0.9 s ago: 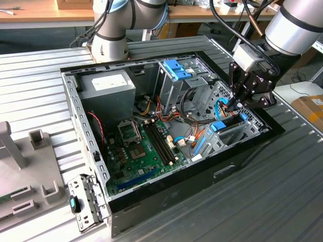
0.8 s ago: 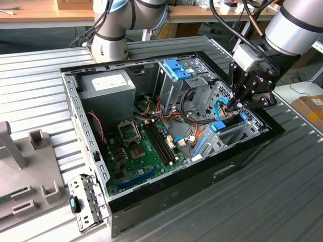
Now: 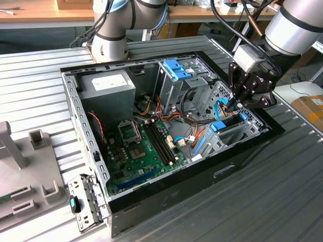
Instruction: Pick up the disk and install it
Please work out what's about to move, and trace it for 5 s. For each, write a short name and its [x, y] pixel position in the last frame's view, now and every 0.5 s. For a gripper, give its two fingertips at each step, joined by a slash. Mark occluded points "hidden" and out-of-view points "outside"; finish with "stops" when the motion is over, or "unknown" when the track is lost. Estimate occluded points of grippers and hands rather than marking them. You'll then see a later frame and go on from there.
SATA connector with blue cable: [228, 109] [228, 109] [228, 109] [228, 109] [228, 109] [228, 109] [228, 110] [228, 111] [228, 112] [228, 115] [228, 117]
gripper: [233, 106]/[234, 108] [232, 107]/[234, 108] [232, 107]/[234, 108] [232, 107]/[234, 109] [232, 107]/[233, 109] [232, 107]/[233, 109] [232, 107]/[233, 109] [233, 108]/[234, 110] [234, 111]/[235, 112] [233, 113]/[235, 115] [232, 116]/[234, 118]

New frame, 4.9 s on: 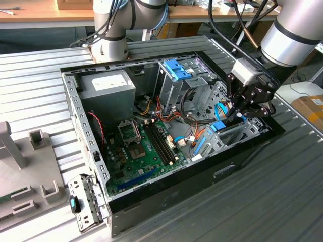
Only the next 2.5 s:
gripper: [232, 116]/[234, 118] [232, 116]/[234, 118] [230, 114]/[236, 120] [230, 111]/[238, 121] [235, 103]/[244, 113] [238, 99]/[247, 109]

